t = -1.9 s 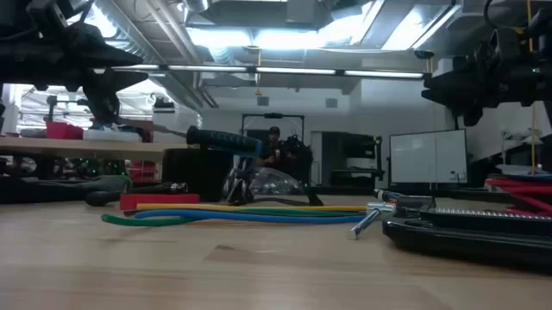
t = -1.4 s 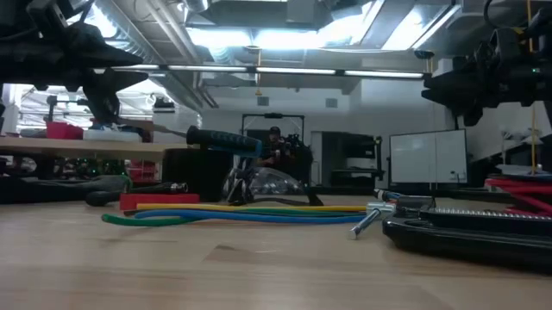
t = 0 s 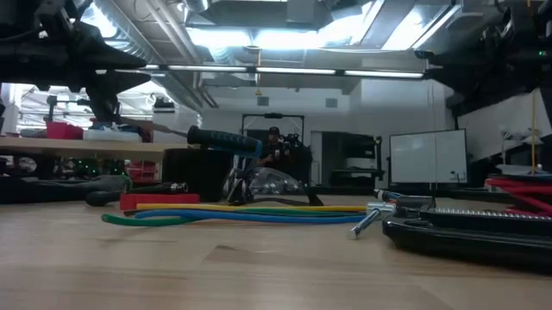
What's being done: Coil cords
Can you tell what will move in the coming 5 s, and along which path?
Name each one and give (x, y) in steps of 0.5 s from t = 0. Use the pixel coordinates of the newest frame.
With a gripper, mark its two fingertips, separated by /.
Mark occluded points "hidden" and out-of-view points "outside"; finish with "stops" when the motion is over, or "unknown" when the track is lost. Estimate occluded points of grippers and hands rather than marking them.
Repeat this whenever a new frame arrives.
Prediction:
robot's left gripper: (150, 80)/(146, 69) (137, 68)/(132, 52) (134, 67)/(129, 50) (126, 81)/(123, 73) (121, 90)/(121, 90) (122, 137)/(122, 137) (127, 160)/(127, 160) (121, 170)/(121, 170) (84, 139)/(84, 139) (129, 33)/(129, 32) outside
robot's right gripper: (428, 63)/(424, 74) (434, 50)/(428, 63) (444, 41)/(434, 55) (452, 35)/(440, 50) (452, 35)/(440, 50) (452, 35)/(440, 50) (452, 35)/(440, 50) (451, 46)/(440, 60) (450, 45)/(439, 59) (451, 42)/(439, 57) outside/(460, 6)

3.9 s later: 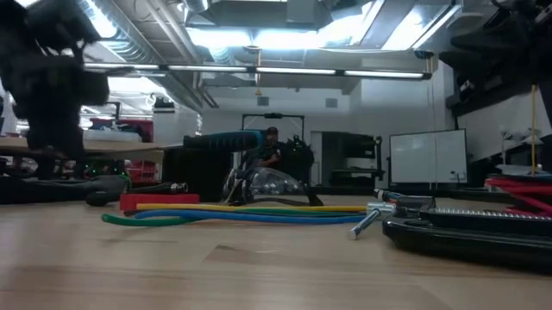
black spool of red cord: (530, 195) (530, 195) (530, 195) (530, 195) (530, 195) (530, 195) (529, 196) (528, 196) (527, 196) (520, 196) (497, 196)
robot's left gripper: (80, 159)/(80, 159) (119, 48)/(119, 48) (172, 3)/(172, 3) outside outside outside outside outside (188, 1)/(188, 1) stops
robot's right gripper: (451, 45)/(439, 59) (451, 43)/(439, 58) outside/(456, 14) outside outside (438, 24)/(426, 46) (495, 61)/(482, 85) (530, 129)/(516, 147) outside/(543, 214) outside (542, 172)/(524, 193)

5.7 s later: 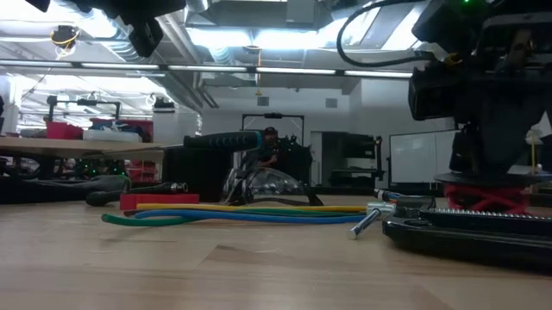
black spool of red cord: (488, 195) (483, 194) (479, 184) (381, 131) (275, 55) (263, 34) (268, 43) (270, 46) (270, 41) (268, 34) (269, 36)
robot's left gripper: (186, 7)/(186, 7) (185, 11)/(185, 10) (185, 11)/(185, 10) (185, 10)/(185, 10) (197, 31)/(197, 31) (225, 18)/(225, 14) (238, 46)/(237, 35) (247, 40)/(247, 33) (246, 35)/(244, 27) (246, 36)/(245, 29) (245, 34)/(245, 32)
robot's right gripper: (492, 170)/(485, 189) (500, 195)/(492, 214) (497, 181)/(495, 184) (398, 129)/(397, 131) (286, 36)/(285, 38) (289, 53)/(289, 53) (289, 52)/(289, 53) (289, 52)/(289, 53) (299, 64)/(299, 65) (288, 39)/(288, 40) (289, 41)/(288, 42)

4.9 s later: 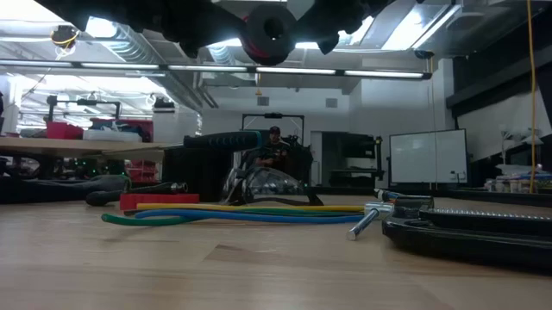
black spool of red cord: (269, 35) (268, 40) (268, 48) (268, 55) (268, 49) (268, 39) (268, 30) (266, 21) stops
robot's left gripper: (246, 35)/(245, 30) (244, 39)/(244, 38) (237, 58)/(237, 58) (231, 73)/(231, 72) (229, 84)/(230, 79) (231, 68)/(232, 61) (236, 46)/(237, 37) (231, 39)/(230, 28) (232, 39)/(231, 29) (231, 40)/(231, 30) (235, 30)/(234, 20)
robot's right gripper: (289, 41)/(288, 42) (288, 47)/(288, 48) (287, 54)/(287, 54) (287, 56)/(287, 57) (285, 49)/(285, 50) (310, 51)/(309, 52) (301, 36)/(301, 37) (285, 20)/(285, 21) stops

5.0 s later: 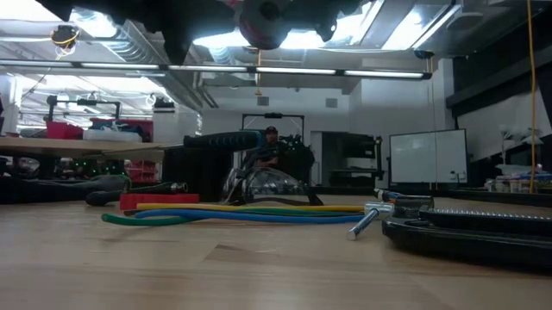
black spool of red cord: (264, 20) (264, 20) (264, 20) (269, 26) (278, 38) (285, 46) (293, 56) (287, 60) (274, 56) (266, 45) (260, 42)
robot's left gripper: (235, 30)/(234, 20) (233, 35)/(232, 26) (237, 25)/(237, 16) (237, 24)/(237, 23) (222, 61)/(222, 61) (222, 35)/(221, 30) (226, 40)/(226, 29) (251, 40)/(252, 30) (253, 46)/(254, 36) (253, 45)/(254, 34) (254, 42)/(254, 35)
robot's right gripper: (285, 20)/(285, 21) (286, 20)/(285, 21) (285, 20)/(285, 21) (289, 19)/(288, 20) (301, 34)/(300, 35) (306, 37)/(305, 38) (324, 45)/(323, 46) (312, 49)/(311, 50) (295, 46)/(294, 47) (290, 40)/(289, 42) (285, 33)/(284, 34)

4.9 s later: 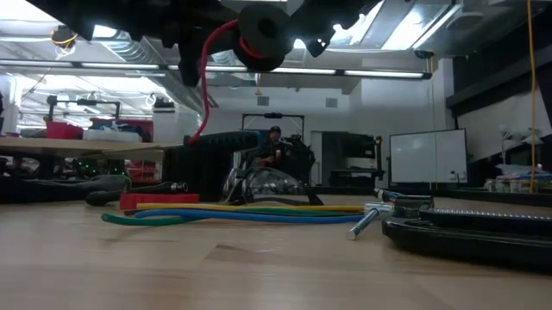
black spool of red cord: (260, 40) (260, 51) (259, 63) (261, 56) (265, 37) (269, 18) (268, 16) (265, 12) (264, 10) stops
robot's left gripper: (253, 44)/(254, 34) (254, 37)/(254, 37) (253, 48)/(253, 48) (244, 61)/(244, 61) (247, 26)/(247, 26) (246, 19)/(246, 19) (246, 15)/(246, 15) (247, 9)/(247, 9) stops
robot's right gripper: (285, 33)/(284, 35) (285, 29)/(282, 34) (288, 20)/(281, 37) (302, 0)/(298, 19) (274, 46)/(275, 58) (242, 75)/(249, 81) (230, 71)/(239, 76) (224, 69)/(234, 74) (223, 68)/(223, 68) (217, 62)/(220, 66) (220, 66)/(224, 71)

